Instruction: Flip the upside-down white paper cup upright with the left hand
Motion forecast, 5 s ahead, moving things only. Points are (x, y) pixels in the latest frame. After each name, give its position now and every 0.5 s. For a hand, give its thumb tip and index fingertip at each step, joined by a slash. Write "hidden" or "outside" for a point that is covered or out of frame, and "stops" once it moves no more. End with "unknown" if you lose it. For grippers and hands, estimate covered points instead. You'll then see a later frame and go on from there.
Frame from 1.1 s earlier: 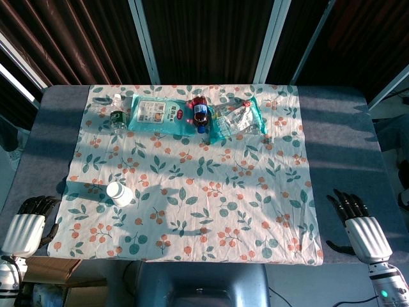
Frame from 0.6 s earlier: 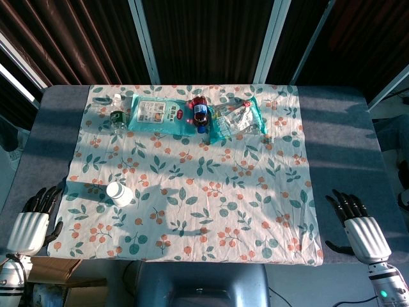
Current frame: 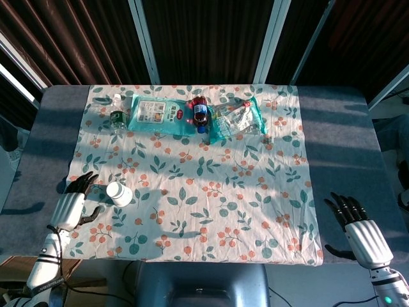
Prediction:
left robot hand: (99, 207)/(98, 175) (115, 203)/(112, 171) (119, 200)/(115, 170) (122, 202)/(121, 174) (122, 201)/(124, 178) (122, 196)/(118, 173) (122, 198)/(113, 175) (121, 203)/(111, 177) (117, 205)/(110, 176) (118, 207)/(118, 179) (125, 207)/(129, 183)

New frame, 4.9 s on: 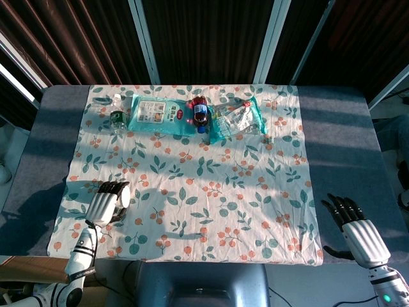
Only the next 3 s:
white paper cup: (116, 196) (119, 199) (132, 194) (132, 199) (129, 200) (126, 198) (125, 197)
left robot hand: (125, 208)/(129, 182) (128, 203)/(130, 187) (137, 202)/(130, 171) (138, 207)/(130, 177) (133, 210)/(129, 179) (119, 205)/(118, 174) (81, 210)/(84, 180)

